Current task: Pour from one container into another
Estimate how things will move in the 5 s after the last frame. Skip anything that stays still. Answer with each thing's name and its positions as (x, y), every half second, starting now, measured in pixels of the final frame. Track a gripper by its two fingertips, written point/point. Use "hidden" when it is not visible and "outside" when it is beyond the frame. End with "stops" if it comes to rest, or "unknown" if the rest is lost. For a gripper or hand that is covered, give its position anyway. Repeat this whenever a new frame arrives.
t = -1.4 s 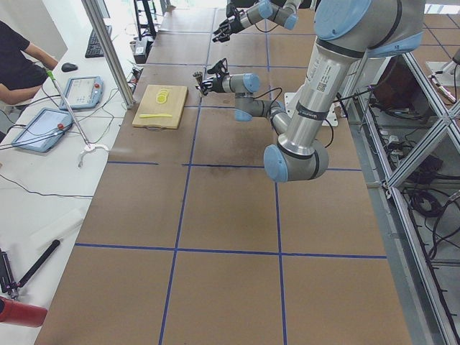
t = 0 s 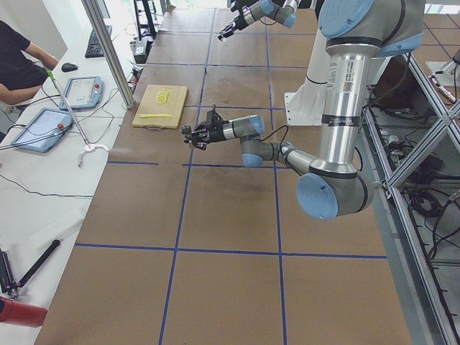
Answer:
steel jigger cup: (188, 135) (198, 143) (208, 150) (216, 156) (217, 159) (219, 161) stops
small clear glass: (222, 37) (224, 38) (227, 39) (229, 40) (229, 40) (230, 41) (230, 41) (230, 42) (231, 42) (232, 44) (233, 47)
robot's left gripper: (185, 141)/(186, 138) (198, 151)/(198, 148) (208, 158)/(208, 155) (213, 161)/(213, 158) (213, 163)/(214, 160) (213, 166)/(214, 162) (214, 169)/(215, 159) (216, 170)/(217, 156) (219, 169)/(221, 155) (226, 170)/(229, 155) (235, 163)/(239, 148)
robot's right gripper: (218, 40)/(219, 36) (221, 41)/(221, 38) (224, 42)/(224, 38) (225, 43)/(225, 39) (226, 44)/(226, 40) (226, 44)/(226, 40) (226, 44)/(226, 40) (226, 44)/(226, 40) (227, 45)/(227, 41) (228, 47)/(228, 43) (230, 49)/(229, 45)

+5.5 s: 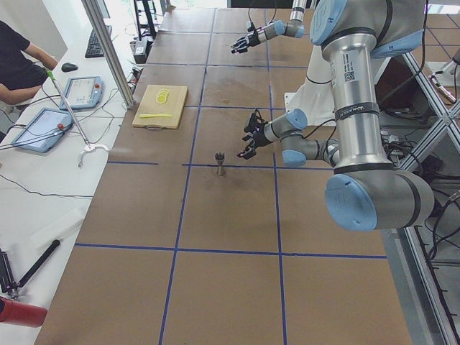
small clear glass: (235, 50) (236, 53) (237, 56) stops
robot's left gripper: (238, 155)/(243, 140) (237, 145)/(243, 130) (235, 143)/(241, 128) (234, 143)/(240, 128) (233, 142)/(240, 127) (230, 140)/(238, 125) (230, 139)/(237, 124) (229, 139)/(237, 124) (226, 139)/(235, 124) (217, 135)/(226, 121) (201, 137)/(213, 125)
robot's right gripper: (232, 54)/(231, 50) (234, 62)/(233, 57) (234, 63)/(234, 59) (236, 64)/(235, 57) (236, 64)/(235, 56) (238, 63)/(236, 55) (241, 58)/(239, 50) (248, 58)/(245, 50) (253, 55)/(250, 47) (252, 44)/(250, 38) (249, 33)/(248, 28)

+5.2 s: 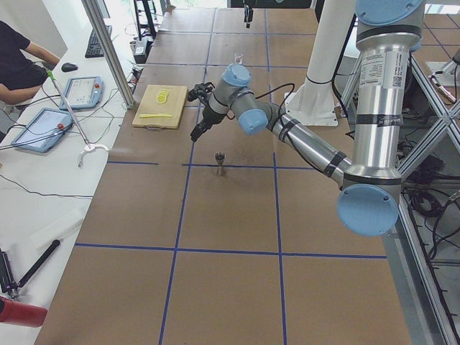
robot's left gripper: (193, 141)/(207, 130) (173, 162)/(190, 150) (162, 192)/(178, 175) (166, 222)/(181, 202) (181, 243)/(191, 220) (185, 247)/(191, 222) (184, 245)/(190, 219) stops
robot's right gripper: (248, 30)/(246, 24) (239, 19)/(236, 12) (233, 7)/(230, 1) (233, 2)/outside stops

